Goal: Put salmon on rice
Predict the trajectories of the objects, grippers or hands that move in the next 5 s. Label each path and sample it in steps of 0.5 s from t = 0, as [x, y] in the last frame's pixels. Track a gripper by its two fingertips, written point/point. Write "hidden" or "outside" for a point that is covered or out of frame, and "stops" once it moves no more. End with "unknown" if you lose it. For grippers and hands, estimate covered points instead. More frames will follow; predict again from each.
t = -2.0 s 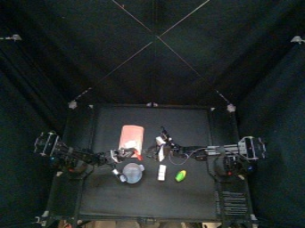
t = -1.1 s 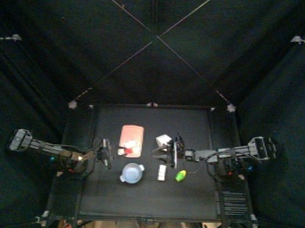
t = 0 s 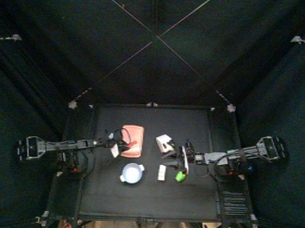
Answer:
red-orange salmon slice: [131, 144] [133, 142] [135, 141] [137, 140] [139, 139] [140, 138] [142, 133] [142, 129] [141, 125] [134, 122] [124, 128]
left gripper: [129, 144]/[130, 148] [130, 142]/[132, 146] [132, 140]/[134, 144] [134, 139]/[135, 144] [136, 138]/[137, 143] [138, 136]/[138, 142] [138, 131]/[139, 137] [139, 126]/[138, 132] [139, 121]/[136, 127] [130, 119]/[130, 126] [120, 126]/[123, 131]

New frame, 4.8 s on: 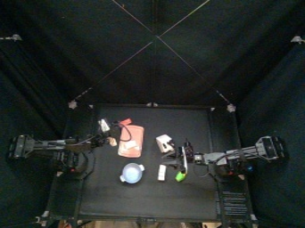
red-orange salmon slice: [125, 123] [123, 135] [123, 142] [127, 143] [130, 143] stops
left gripper: [121, 121]/[123, 126] [120, 134]/[122, 139] [121, 141]/[123, 147] [125, 141]/[127, 146] [128, 141]/[129, 146] stops

